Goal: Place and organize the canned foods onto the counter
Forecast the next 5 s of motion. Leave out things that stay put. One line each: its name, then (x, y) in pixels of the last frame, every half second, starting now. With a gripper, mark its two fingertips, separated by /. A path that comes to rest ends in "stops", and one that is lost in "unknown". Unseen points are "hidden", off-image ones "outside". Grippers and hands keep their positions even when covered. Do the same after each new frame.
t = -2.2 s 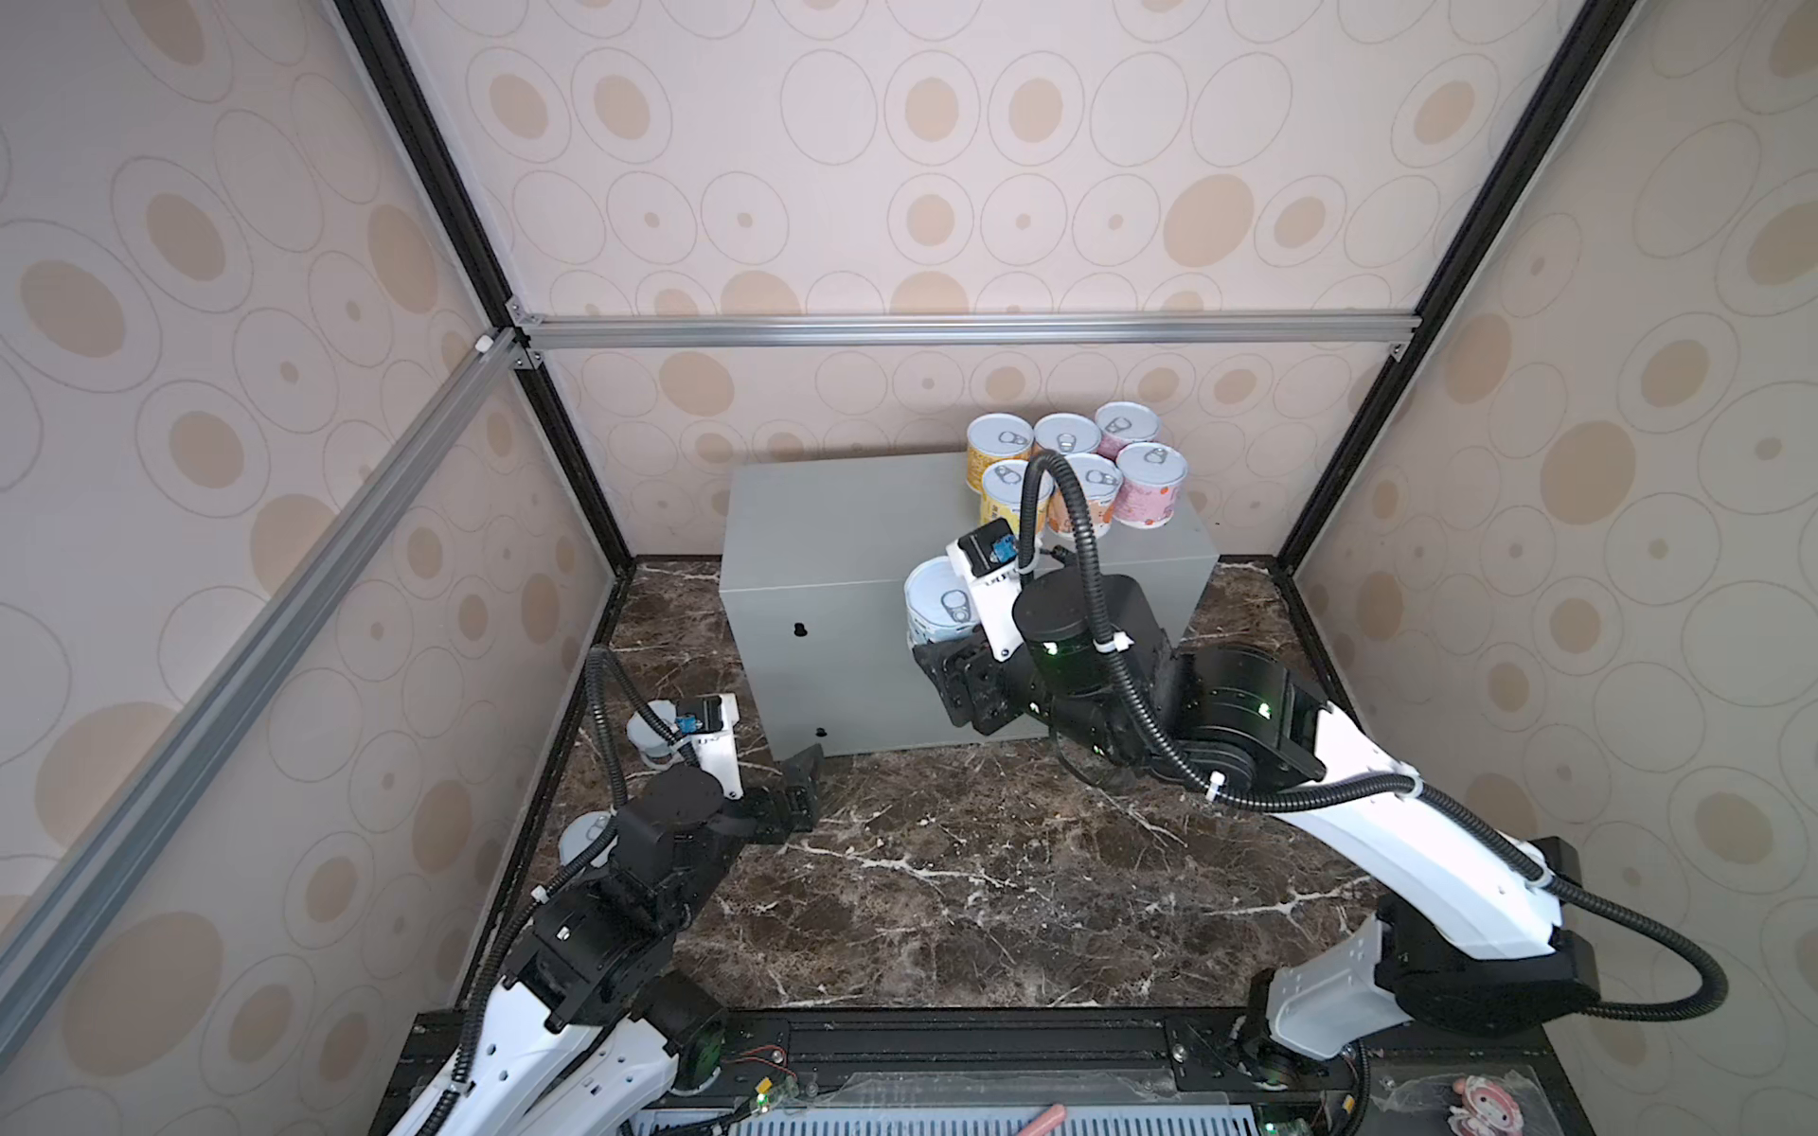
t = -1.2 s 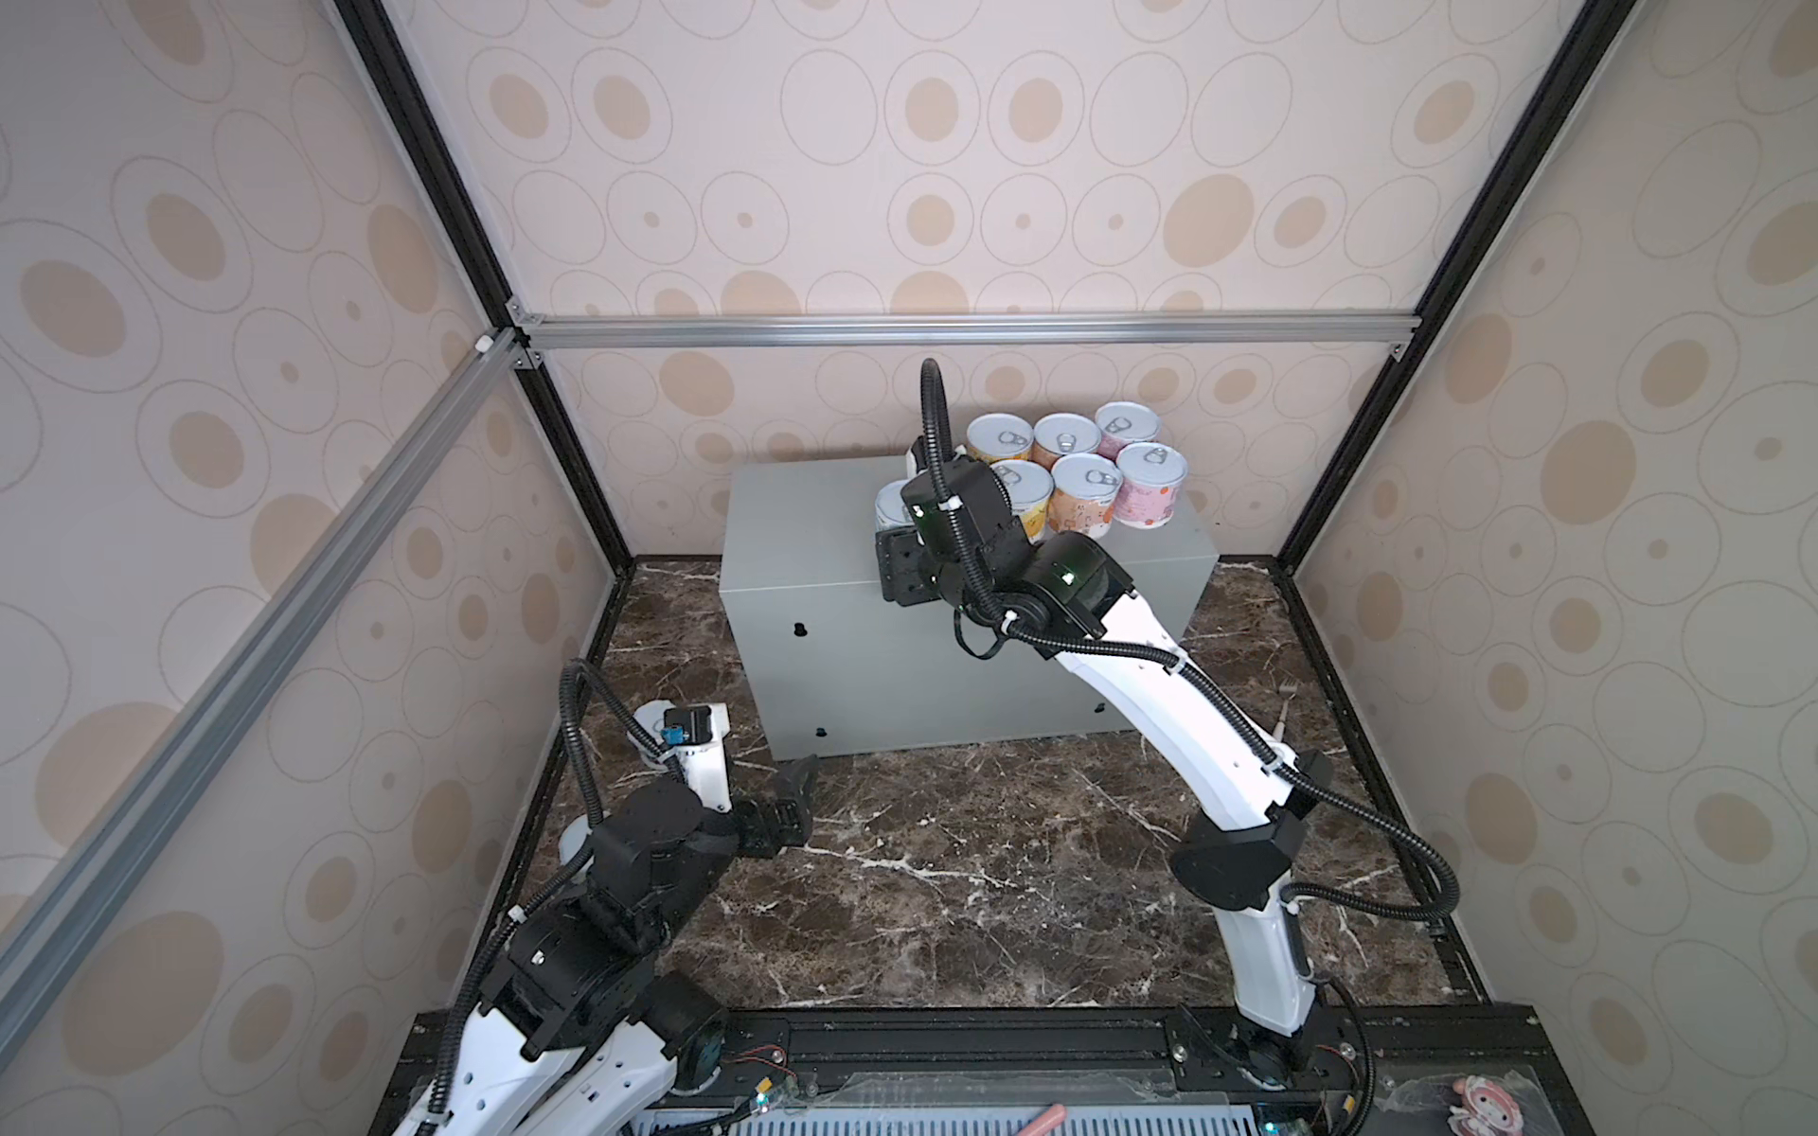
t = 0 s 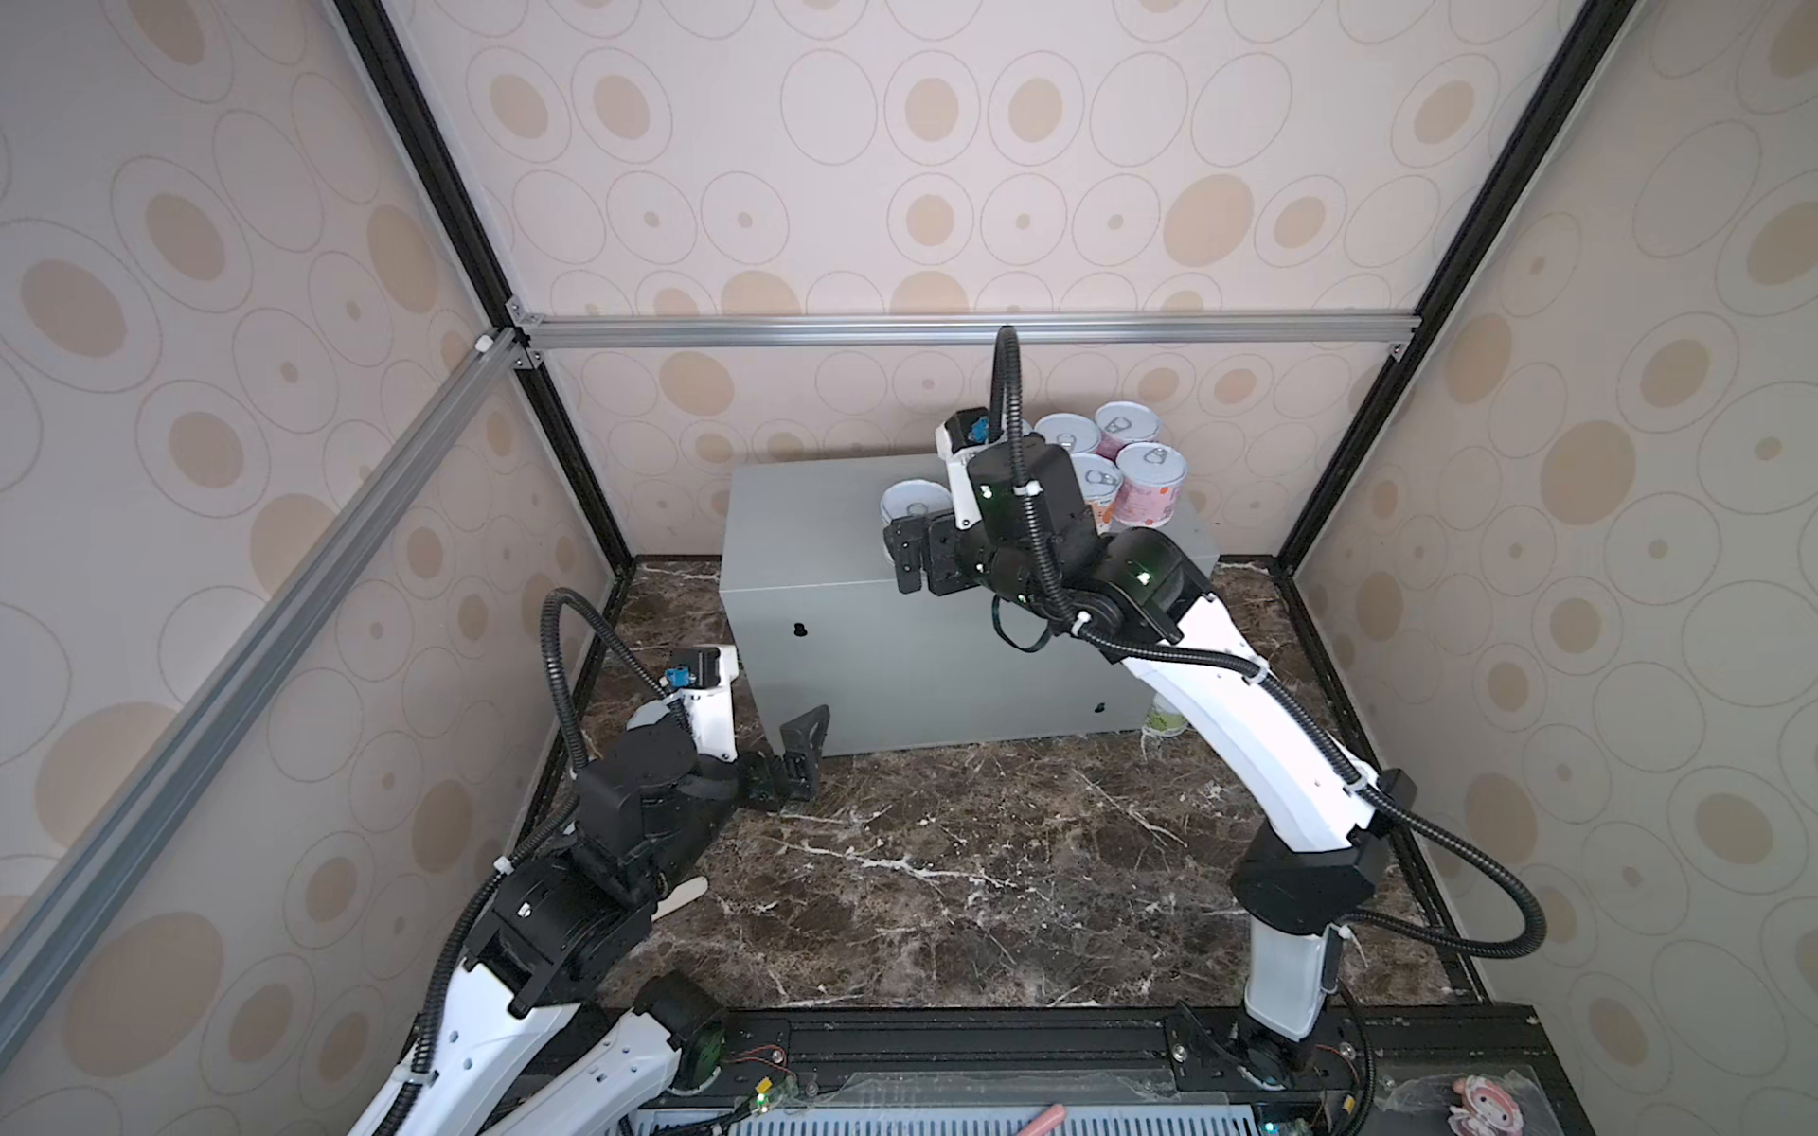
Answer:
light blue labelled can: (918, 525) (918, 525) (918, 525) (923, 518) (929, 511) (933, 498) (935, 482) (936, 466) stops
robot's left gripper: (749, 707)/(829, 712) (797, 632)/(877, 643) (858, 591)/(916, 600) (885, 561)/(933, 569) (898, 546)/(940, 553) (913, 524)/(952, 531) (913, 504)/(952, 509) (901, 499)/(941, 502) (895, 492)/(939, 495) (865, 497)/(927, 499) (784, 551)/(869, 553)
robot's right gripper: (887, 536)/(969, 515) (991, 576)/(1073, 552) (1066, 683)/(1142, 660) (1077, 744)/(1149, 725) (1084, 760)/(1156, 741) (1089, 762)/(1163, 742) (1088, 767)/(1163, 745) (1086, 768)/(1161, 745) (1084, 768)/(1159, 745) (1108, 762)/(1185, 748) (1160, 765)/(1243, 767)

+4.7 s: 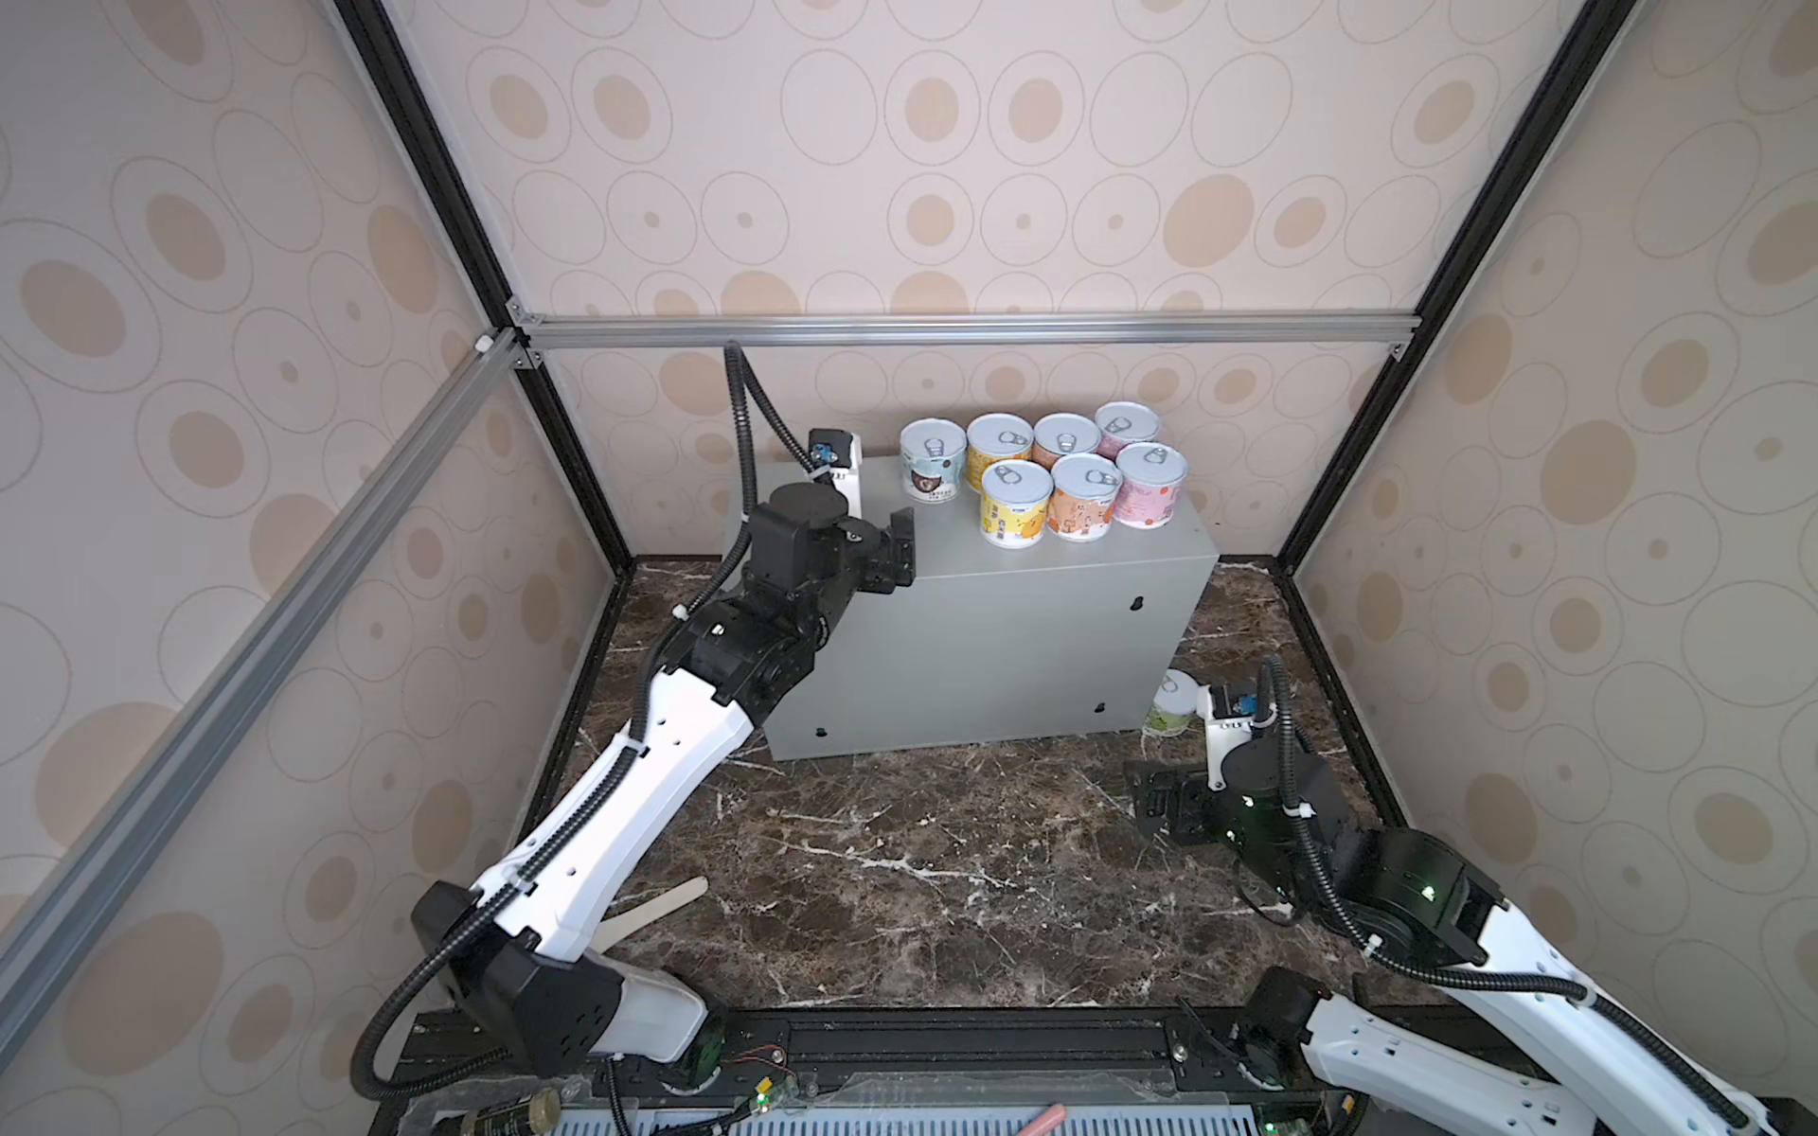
robot's left gripper: (835, 508)/(909, 510) (742, 587)/(833, 588) (735, 700)/(818, 699) (765, 748)/(839, 746) stops
robot's right gripper: (1127, 764)/(1207, 755) (1175, 756)/(1258, 768) (1193, 753)/(1257, 794) (1194, 720)/(1250, 766) (1182, 663)/(1234, 705) (1160, 667)/(1213, 703) (1163, 678)/(1218, 712) (1166, 729)/(1227, 763) (1172, 743)/(1232, 778) (1163, 721)/(1223, 755) (1168, 711)/(1227, 746)

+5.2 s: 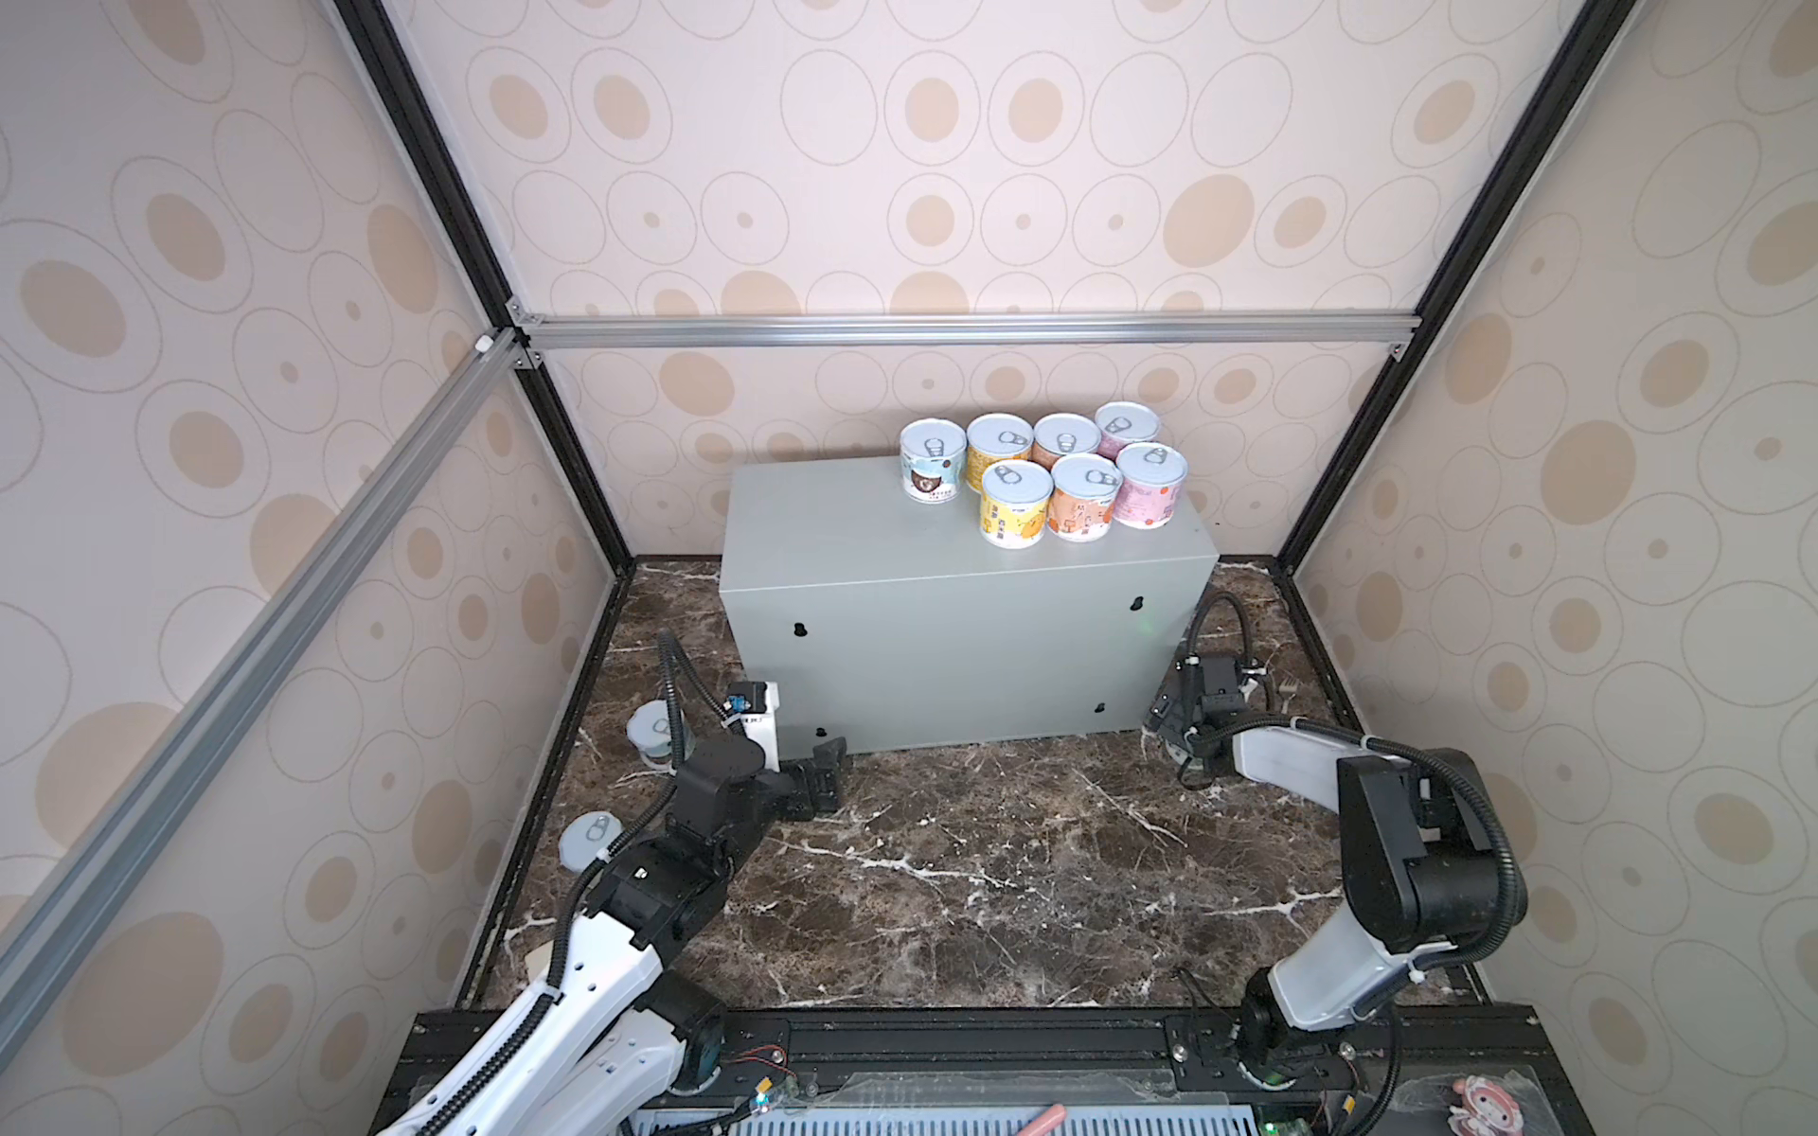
green labelled can: (1176, 727) (1179, 727) (1187, 755) (1172, 750) (1128, 734) (1094, 726) (1065, 713) (1040, 680) (1008, 638) (973, 613) (950, 583)
robot's right gripper: (1169, 712)/(1228, 747) (1177, 717)/(1222, 744) (1174, 737)/(1222, 761) (1155, 730)/(1205, 750) (1102, 724)/(1155, 726) (1067, 725)/(1122, 712) (1031, 734)/(1086, 705) (1021, 700)/(1079, 664) (968, 636)/(1029, 599) (941, 626)/(1002, 592) (906, 596)/(966, 566)

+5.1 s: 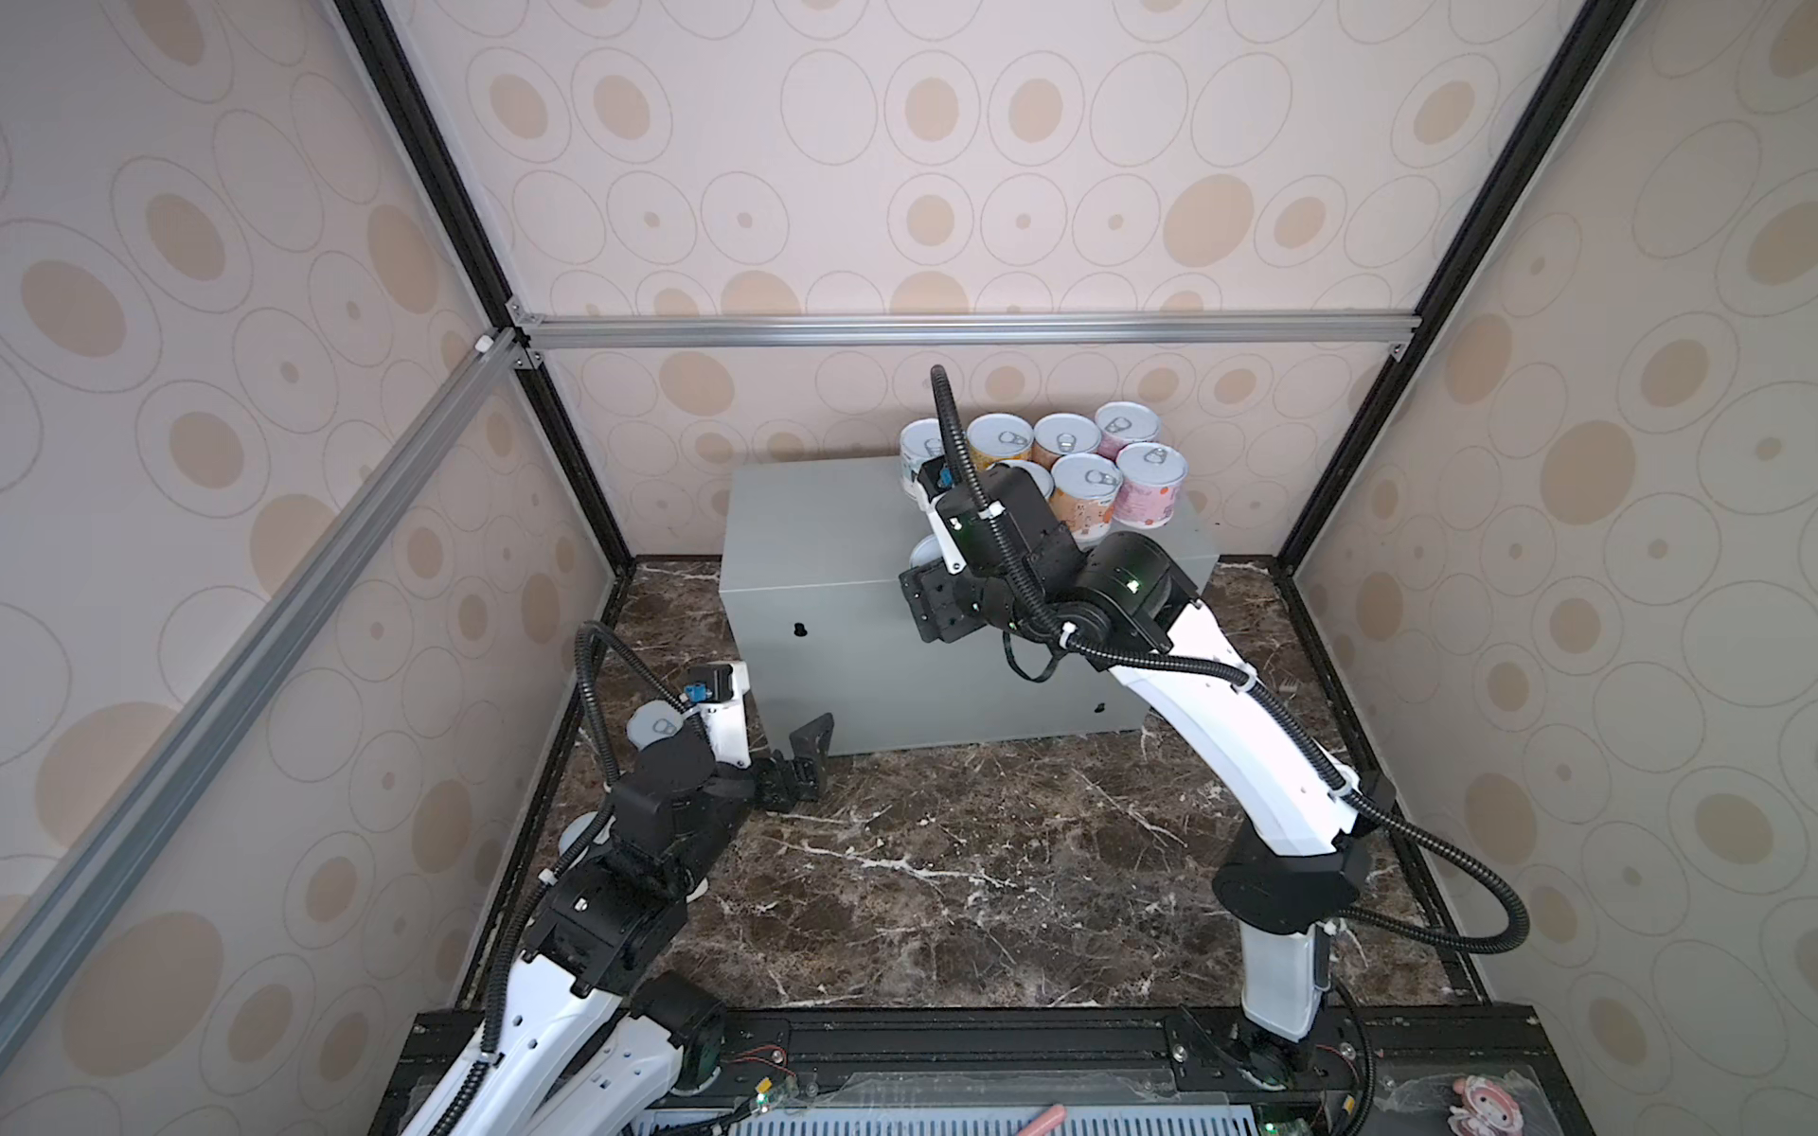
green labelled can: (946, 577) (946, 551) (937, 540) (936, 545) (936, 540) (935, 536) (937, 534) (938, 533) (939, 532) (941, 531) (941, 517)
robot's left gripper: (755, 716)/(830, 718) (762, 688)/(839, 695) (769, 684)/(845, 693) (770, 684)/(846, 693) (767, 686)/(843, 696) (765, 675)/(843, 684) (790, 630)/(860, 642) (831, 598)/(890, 610) (880, 586)/(945, 602) (899, 558)/(958, 568) (912, 544)/(964, 551)
robot's right gripper: (908, 589)/(969, 560) (911, 557)/(971, 534) (902, 539)/(964, 518) (893, 541)/(964, 515) (896, 528)/(963, 505) (889, 533)/(961, 506) (929, 493)/(1009, 466) (1021, 573)/(1099, 546) (1102, 675)/(1177, 657) (1135, 727)/(1210, 712) (1151, 742)/(1227, 729)

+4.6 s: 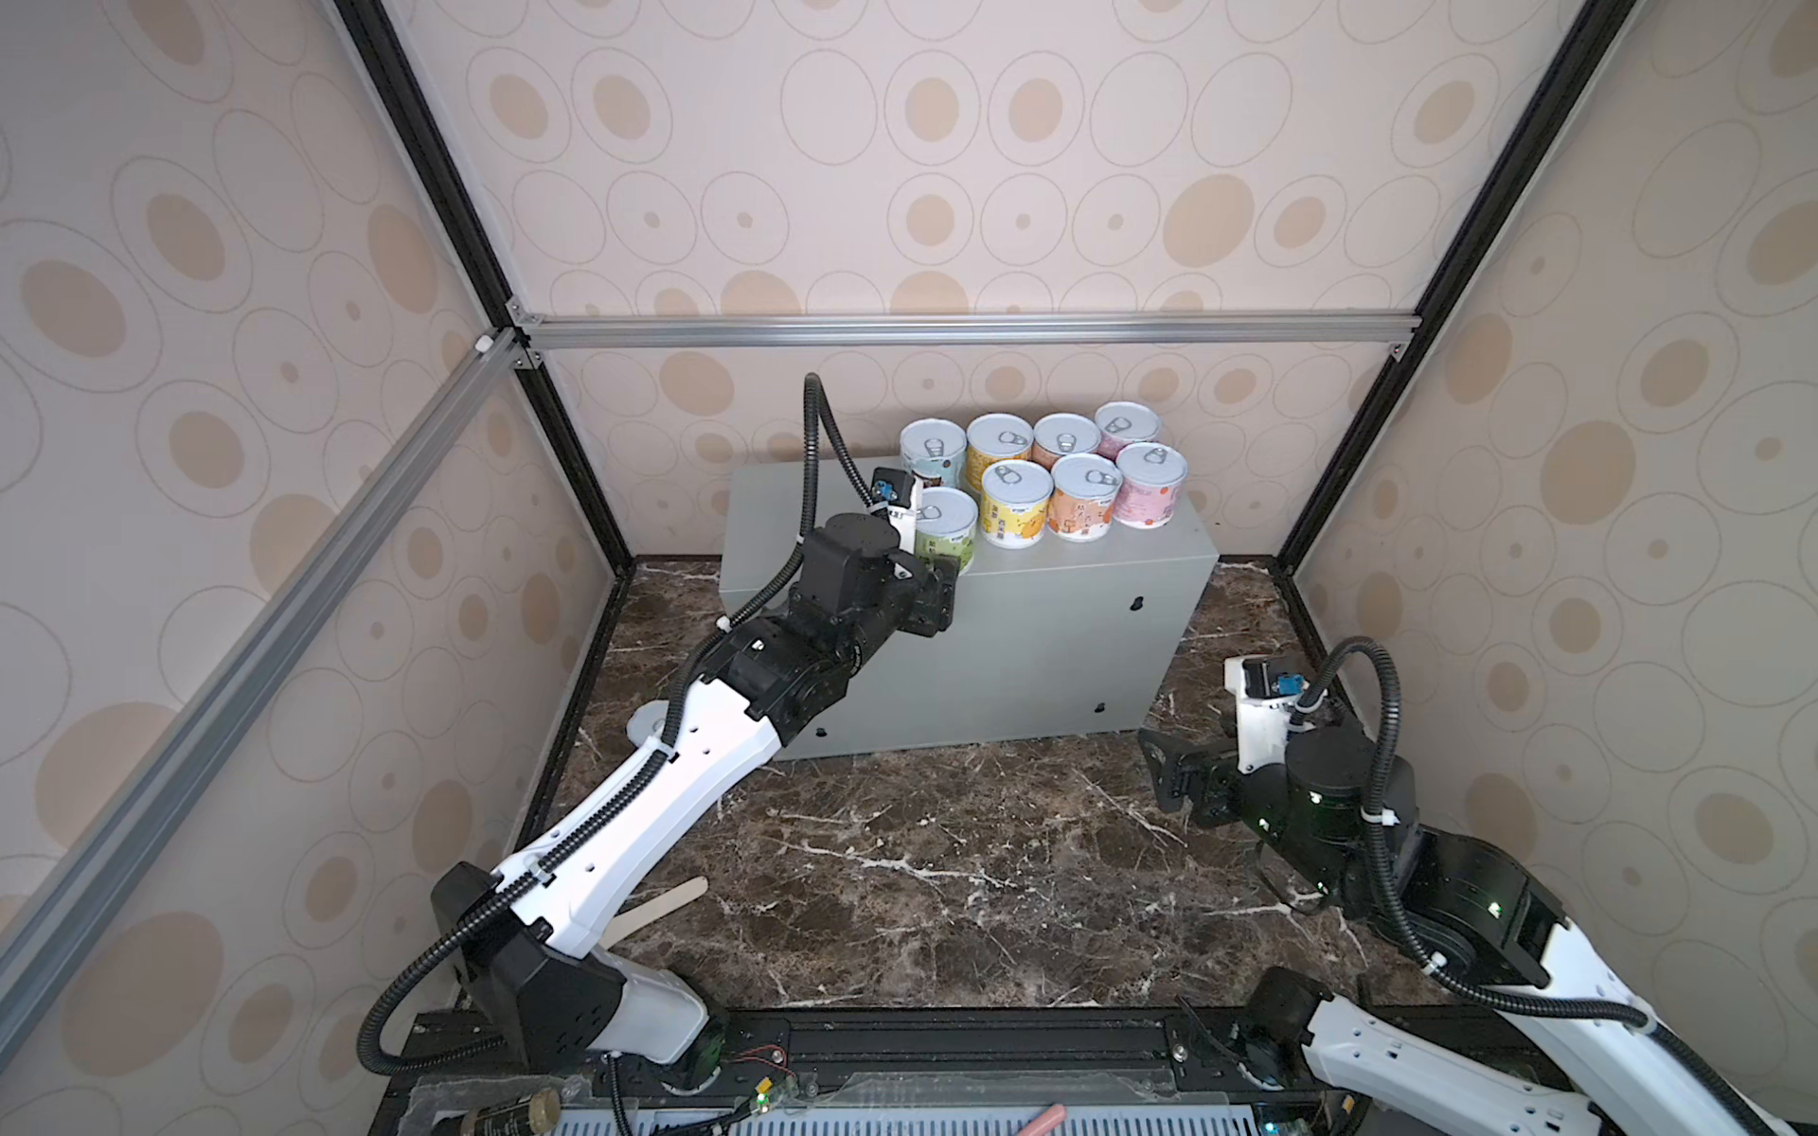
robot's left gripper: (902, 553)/(959, 562) (911, 543)/(964, 550) (915, 534)/(967, 541) (911, 530)/(972, 540) (887, 519)/(971, 531) (785, 539)/(880, 542) (664, 661)/(760, 640) (618, 766)/(706, 728) (616, 794)/(686, 744) (640, 767)/(702, 720) (642, 770)/(700, 725)
robot's right gripper: (1141, 731)/(1216, 717) (1152, 742)/(1228, 729) (1151, 748)/(1227, 734) (1151, 749)/(1227, 735) (1145, 753)/(1226, 737) (1121, 780)/(1196, 758) (1033, 812)/(1095, 784) (964, 843)/(1019, 808) (954, 854)/(1007, 819) (948, 868)/(999, 833) (947, 873)/(998, 839)

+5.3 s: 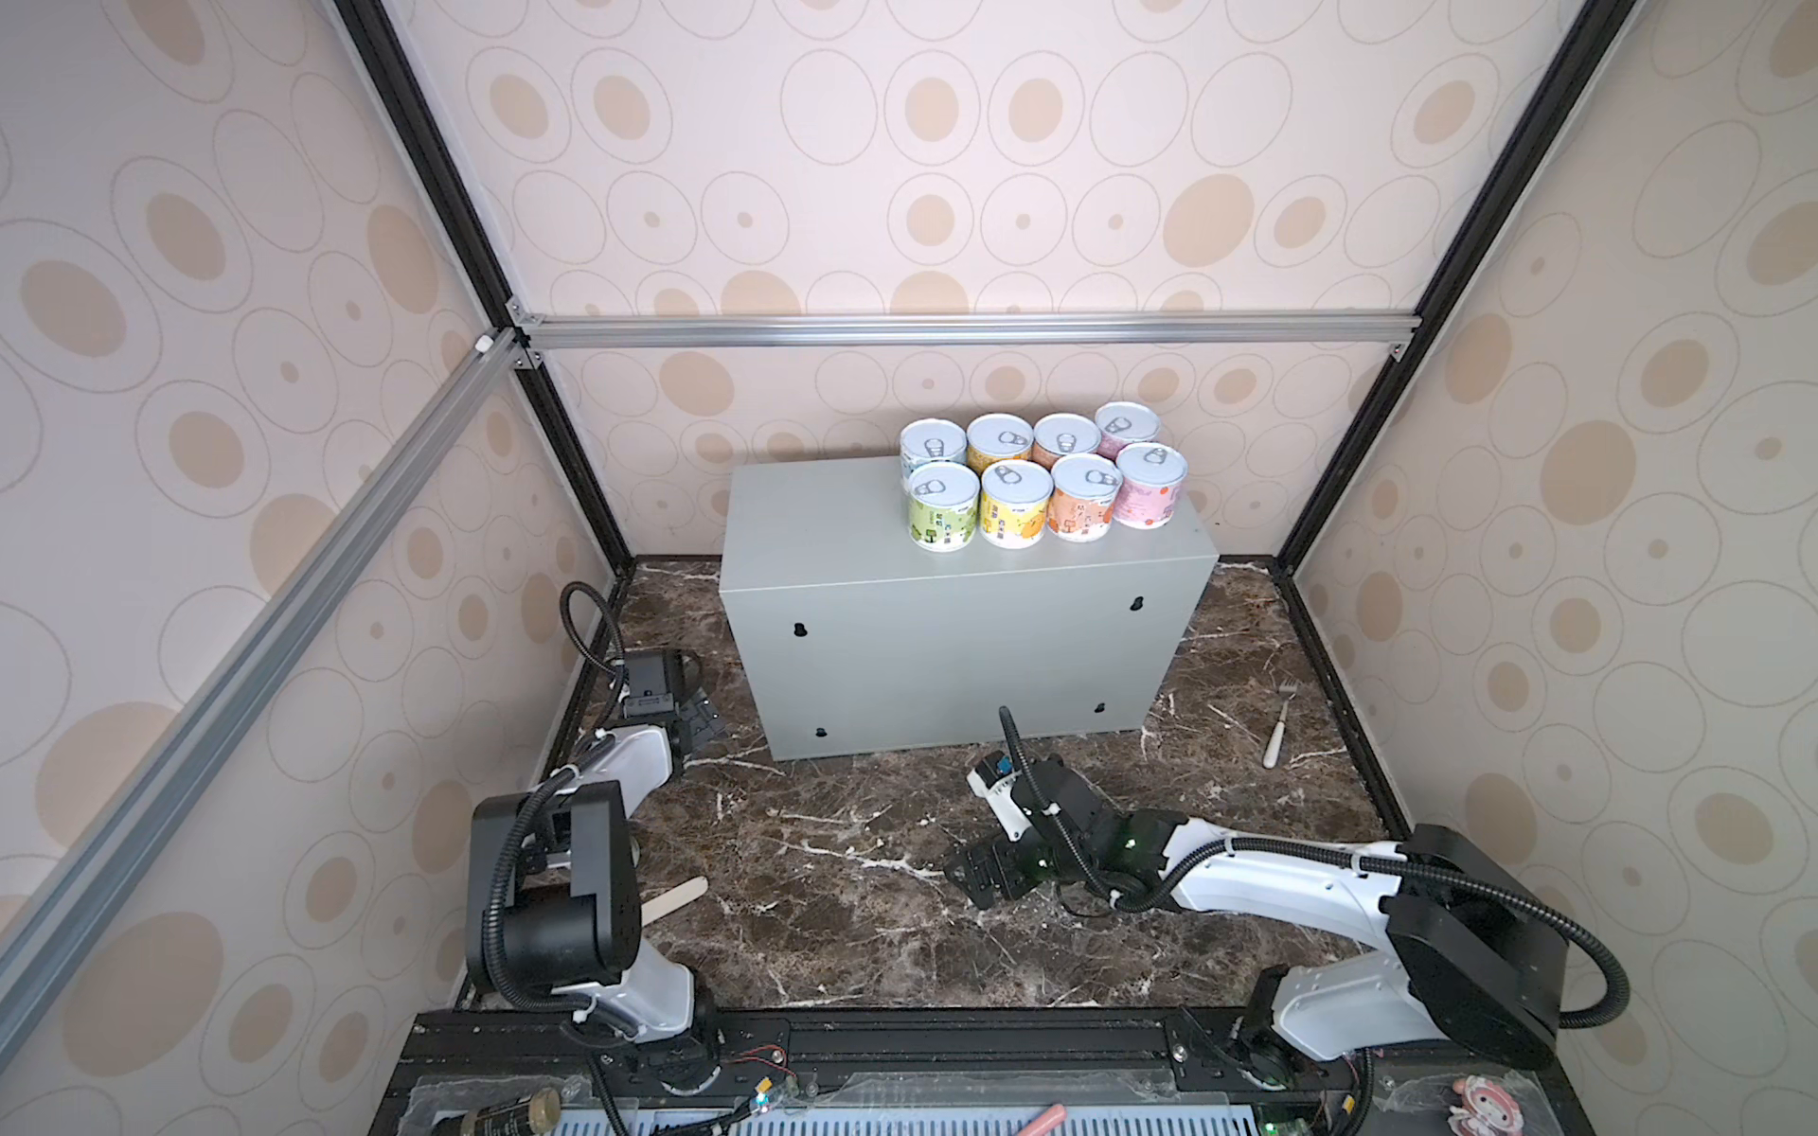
pale can with silver lid: hidden hidden hidden hidden hidden (659, 744) (656, 732) (646, 670) (652, 582) (708, 520) (764, 503)
robot's left gripper: (637, 753)/(695, 712) (638, 747)/(691, 710) (642, 748)/(688, 719) (641, 748)/(686, 722) (631, 717)/(678, 687) (648, 744)/(692, 710) (655, 749)/(699, 716) (630, 667)/(681, 638) (628, 587)/(682, 560) (695, 518)/(752, 501) (771, 518)/(831, 515)
robot's right gripper: (948, 872)/(999, 839) (951, 873)/(1003, 842) (950, 875)/(1002, 844) (951, 875)/(1003, 844) (950, 875)/(1002, 844) (946, 865)/(998, 833) (945, 847)/(997, 810) (958, 843)/(1012, 805) (968, 841)/(1023, 801) (974, 839)/(1031, 800) (981, 843)/(1038, 805)

